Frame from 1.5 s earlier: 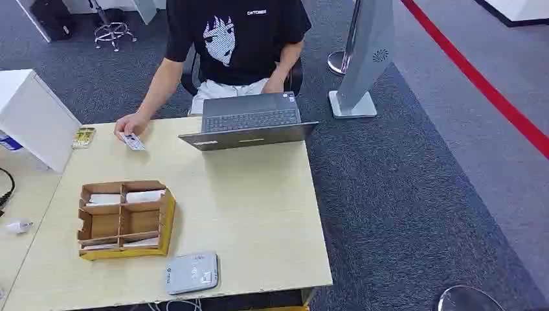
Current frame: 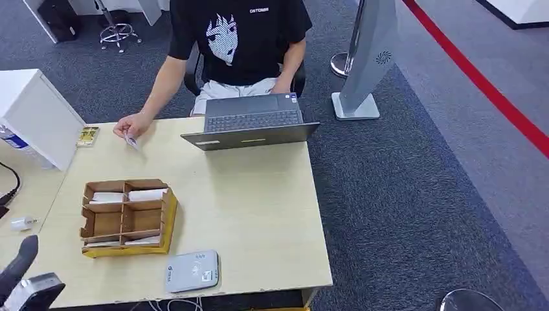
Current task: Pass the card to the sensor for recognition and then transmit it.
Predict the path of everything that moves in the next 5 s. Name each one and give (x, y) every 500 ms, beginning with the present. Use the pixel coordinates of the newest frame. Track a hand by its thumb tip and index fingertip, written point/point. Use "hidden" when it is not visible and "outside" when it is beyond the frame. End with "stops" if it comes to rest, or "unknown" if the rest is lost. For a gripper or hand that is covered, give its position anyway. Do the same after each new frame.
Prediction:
white printed card: (131, 141) (78, 151) (24, 162) (34, 168) (33, 156) (99, 196) (132, 230) (164, 249) (175, 254) (176, 258) (178, 262)
yellow printed card: (88, 136) (86, 136) (84, 137) (84, 137) (84, 137) (84, 137) (82, 126) (112, 189) (130, 240) (129, 246) (130, 246)
left robot hand: (33, 238)/(0, 223) (24, 207)/(4, 173) (15, 175)/(8, 122) (10, 162)/(21, 124) (27, 162)/(27, 152) (97, 201)/(93, 195) (131, 235)/(123, 229) (162, 253)/(155, 247) (174, 259)/(167, 252) (174, 263)/(168, 255) (177, 266)/(171, 258)
human hand on the left: (130, 137)/(123, 137) (76, 146)/(64, 147) (23, 155)/(6, 158) (32, 161)/(19, 162) (30, 147)/(12, 144) (75, 141)/(70, 137) (78, 124)/(74, 129) (106, 184)/(104, 192) (124, 229)/(119, 247) (127, 210)/(120, 232) (136, 157)/(130, 165)

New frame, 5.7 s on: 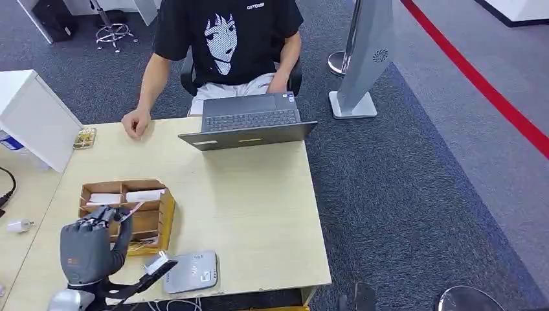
white printed card: (131, 212) (52, 200) (14, 196) hidden hidden (131, 137) stops
left robot hand: (126, 217)/(124, 210) (55, 202)/(52, 194) (20, 197)/(17, 188) (21, 195)/(15, 176) (32, 195)/(19, 163) (55, 209)/(32, 161) (91, 239)/(79, 192) (127, 269)/(125, 223) (117, 277)/(116, 231) (94, 280)/(93, 233) (71, 284)/(70, 235)
human hand on the left: (139, 136)/(135, 138) (137, 135)/(133, 138) (112, 141)/(79, 142) (103, 149)/(66, 152) (111, 146)/(81, 152) (156, 110)/(141, 121) (184, 100)/(175, 109) (212, 90)/(209, 98) (219, 89)/(216, 95) stops
human hand on the right: (268, 93)/(272, 100) (266, 93)/(270, 99) (266, 93)/(270, 99) (266, 93)/(271, 99) (266, 93)/(271, 99) (261, 84)/(266, 90) (244, 46)/(247, 49) (226, 8)/(228, 8) (223, 0)/(224, 0) stops

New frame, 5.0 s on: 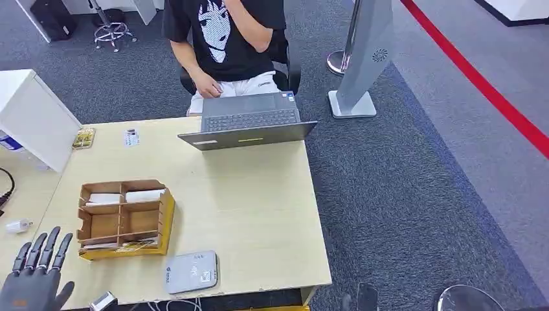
yellow printed card: (130, 246) (130, 246) (130, 246) (130, 246) (130, 246) (117, 246) (99, 247) (75, 230) (44, 177) (46, 142) (69, 135)
left robot hand: (71, 284)/(70, 235) (69, 281)/(68, 232) (82, 270)/(78, 223) (89, 261)/(81, 214) (89, 259)/(80, 212) (88, 257)/(83, 226) (87, 253)/(87, 242) (77, 234)/(76, 225) (52, 179)/(51, 170) (45, 147)/(44, 137) (57, 154)/(40, 118)
human hand on the left: (220, 89)/(217, 95) (220, 89)/(217, 95) (220, 89)/(217, 95) (220, 89)/(217, 95) (220, 89)/(217, 96) (220, 89)/(217, 96) (220, 89)/(216, 96) (220, 89)/(216, 96) (162, 109)/(148, 113) (106, 133)/(75, 134) (86, 131)/(67, 134)
human hand on the right: (224, 0)/(226, 0) (224, 0)/(225, 0) (224, 0)/(225, 0) (238, 27)/(235, 33) (255, 58)/(254, 66) (258, 67)/(259, 75) (257, 70)/(259, 78) (257, 70)/(259, 78) (260, 73)/(261, 81) (262, 76)/(262, 84) (261, 78)/(261, 86)

